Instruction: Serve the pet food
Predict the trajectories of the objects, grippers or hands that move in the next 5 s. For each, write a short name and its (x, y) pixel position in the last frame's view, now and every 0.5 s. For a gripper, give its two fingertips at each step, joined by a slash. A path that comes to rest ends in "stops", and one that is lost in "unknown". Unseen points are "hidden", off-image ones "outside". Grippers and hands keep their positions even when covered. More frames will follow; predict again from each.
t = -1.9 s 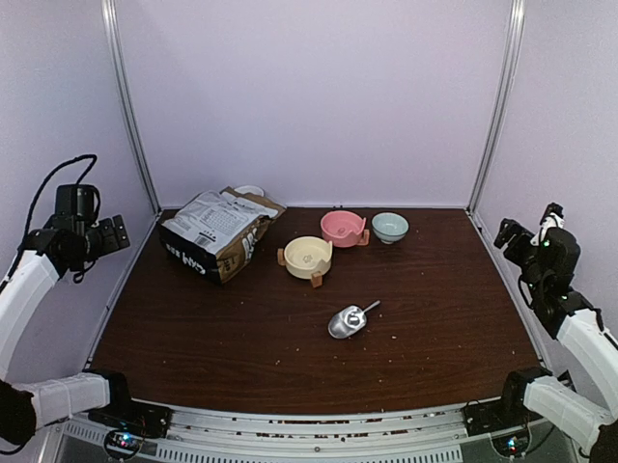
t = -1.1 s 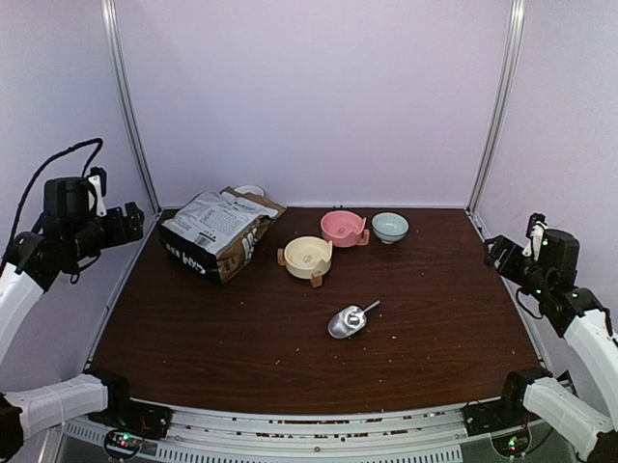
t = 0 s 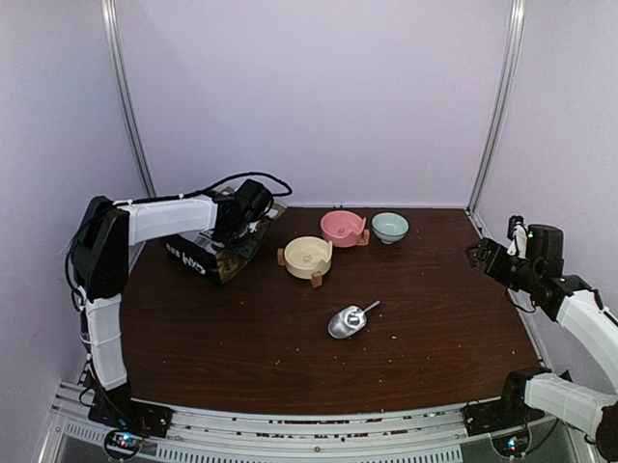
dog food bag: (220, 234) (220, 234) (223, 243) (212, 263) (210, 267) (210, 267) (209, 267) (206, 268) (225, 301) (242, 330) (242, 330)
robot's left gripper: (227, 238)/(248, 251) (231, 236)/(241, 243) (223, 250)/(223, 250) (164, 257)/(185, 272) (224, 249)/(236, 265) (254, 273)/(266, 297) (257, 276)/(264, 288) (252, 298)/(252, 298) (278, 368)/(282, 376) (299, 307)/(325, 322) (309, 318)/(336, 331)
robot's right gripper: (466, 249)/(492, 264) (466, 243)/(492, 259) (466, 240)/(492, 255) (463, 240)/(489, 255) (463, 237)/(488, 251) (463, 236)/(488, 251) (463, 240)/(488, 254) (457, 243)/(482, 256) (415, 267)/(438, 276) (408, 276)/(433, 285) (411, 277)/(437, 288)

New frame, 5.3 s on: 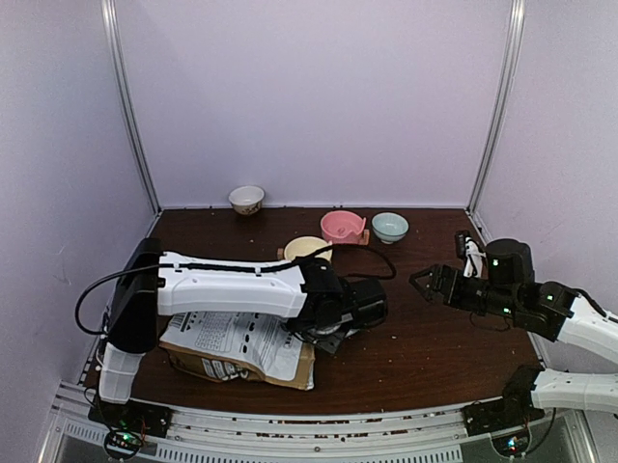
dog food bag: (242, 330) (242, 330) (241, 328) (222, 313) (224, 295) (266, 301) (290, 308) (289, 305) (276, 302) (281, 300) (282, 300)
metal scoop: (350, 320) (350, 320) (350, 320) (350, 320) (350, 320) (350, 320) (356, 324) (355, 324) (349, 316) (368, 314) (365, 319)
robot's left gripper: (303, 324)/(327, 339) (295, 325)/(315, 338) (296, 328)/(297, 329) (275, 302)/(276, 302) (228, 245)/(228, 245) (275, 245)/(275, 246) (312, 240)/(313, 240) (308, 234)/(309, 234) (292, 235)/(293, 235) (273, 191)/(291, 189) (267, 238)/(283, 241)
robot's right gripper: (411, 279)/(438, 286) (408, 284)/(436, 288) (406, 284)/(434, 288) (406, 282)/(433, 286) (401, 268)/(429, 276) (394, 263)/(422, 272) (358, 275)/(380, 278) (303, 280)/(326, 280) (301, 276)/(329, 274) (317, 265)/(346, 269) (324, 263)/(353, 268)

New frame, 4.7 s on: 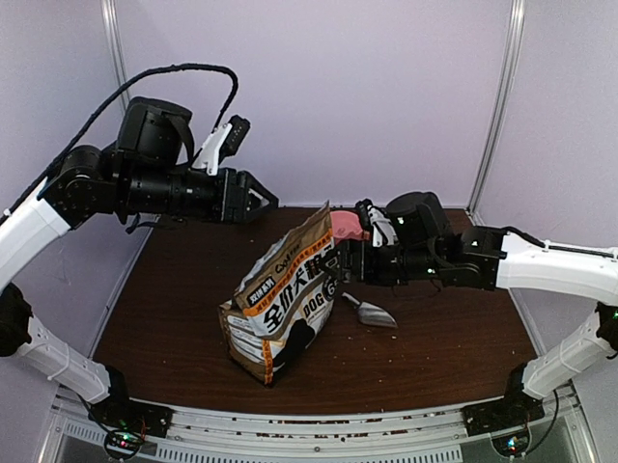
dog food bag: (282, 300) (282, 300) (282, 300) (282, 300) (282, 300) (284, 302) (277, 308) (273, 310) (264, 313) stops
metal scoop: (373, 313) (361, 322) (354, 324) (365, 318) (361, 321) (346, 326) (366, 320) (364, 321) (351, 324) (355, 323) (367, 319)
robot's left gripper: (260, 204)/(277, 204) (269, 245)/(281, 248) (268, 245)/(276, 248) (267, 250)/(273, 252) (266, 249)/(274, 252) (278, 269)/(281, 270) (302, 276)/(302, 276) (320, 274)/(321, 274) (266, 229)/(282, 226) (252, 242)/(271, 238) (253, 249)/(271, 246)
robot's right gripper: (320, 264)/(349, 269) (327, 262)/(356, 267) (330, 267)/(359, 272) (332, 266)/(361, 271) (333, 266)/(362, 271) (325, 288)/(350, 290) (303, 294)/(328, 293) (300, 275)/(325, 274) (317, 236)/(337, 243) (281, 253)/(297, 257) (270, 274)/(283, 275)

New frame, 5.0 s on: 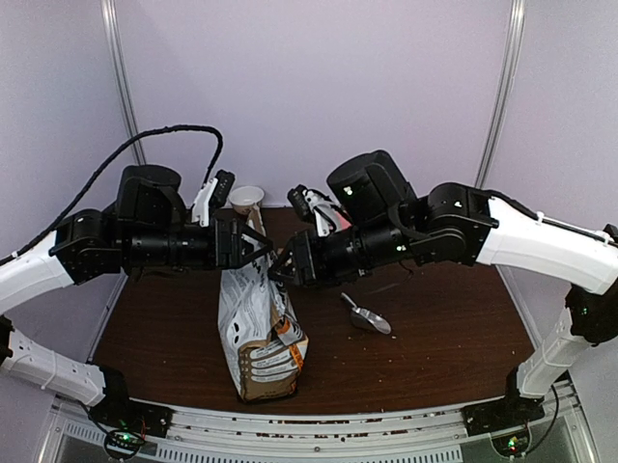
metal scoop: (368, 318) (350, 325) (357, 323) (367, 319) (355, 324) (355, 324) stops
robot's left gripper: (253, 249)/(271, 246) (253, 249)/(269, 246) (253, 250)/(268, 247) (246, 254)/(261, 252) (247, 264)/(261, 261) (263, 262)/(266, 261) (262, 259)/(262, 259) (250, 266)/(258, 264) (242, 268)/(254, 264) (238, 272)/(247, 268) (249, 273)/(251, 272)
robot's right gripper: (270, 274)/(283, 275) (263, 276)/(277, 276) (270, 274)/(276, 274) (266, 275)/(266, 275) (263, 276)/(263, 276) (264, 277)/(264, 277) (271, 273)/(271, 273) (272, 272)/(272, 272) (249, 280)/(250, 280) stops

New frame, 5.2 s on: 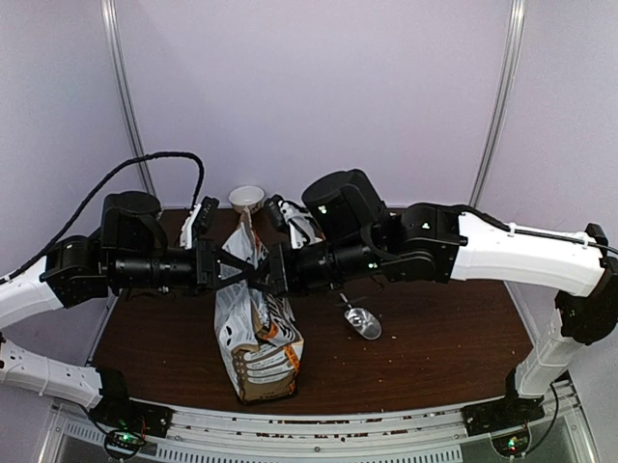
robot's left gripper: (253, 272)/(253, 272) (251, 273)/(251, 273) (249, 273)/(249, 273) (249, 274)/(249, 274) (249, 274)/(249, 274) (244, 278)/(244, 278) (238, 275)/(238, 275) (222, 270)/(222, 270) (205, 245)/(226, 242) (217, 245)/(243, 244) (240, 259)/(240, 259)
robot's right gripper: (250, 284)/(250, 284) (254, 283)/(254, 283) (256, 283)/(256, 283) (257, 283)/(257, 283) (258, 283)/(258, 283) (268, 286)/(268, 286) (272, 282)/(272, 282) (291, 269)/(291, 269) (287, 251)/(309, 247) (266, 228)/(294, 224) (274, 240)/(274, 240)

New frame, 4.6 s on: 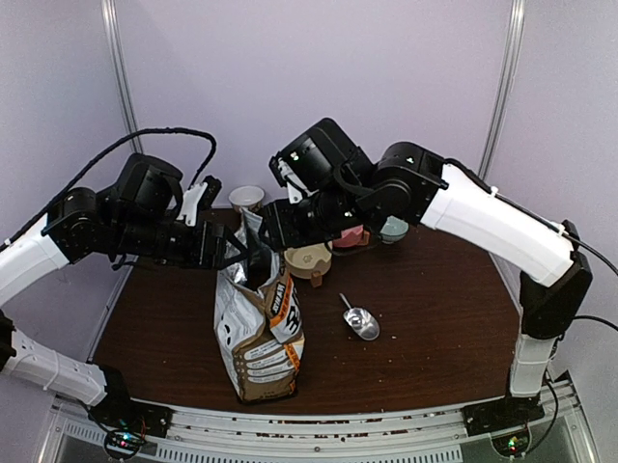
metal scoop: (361, 321) (361, 321) (361, 321) (361, 321) (361, 321) (350, 322) (350, 323) (369, 321) (375, 321) (359, 325) (347, 327)
robot's left gripper: (222, 254)/(246, 254) (231, 256)/(231, 256) (197, 218)/(221, 219) (170, 209)/(199, 207) (162, 237)/(188, 231) (154, 247)/(181, 239) (152, 249)/(178, 242) (149, 253)/(175, 245) (149, 257)/(175, 250) stops
robot's right gripper: (262, 235)/(288, 230) (284, 235)/(285, 235) (306, 233)/(323, 230) (378, 249)/(408, 248) (352, 299)/(373, 296) (347, 329)/(365, 326) (332, 320)/(357, 315) (342, 303)/(367, 297) (356, 316)/(382, 310) (358, 302)/(383, 299) (357, 315)/(381, 313)

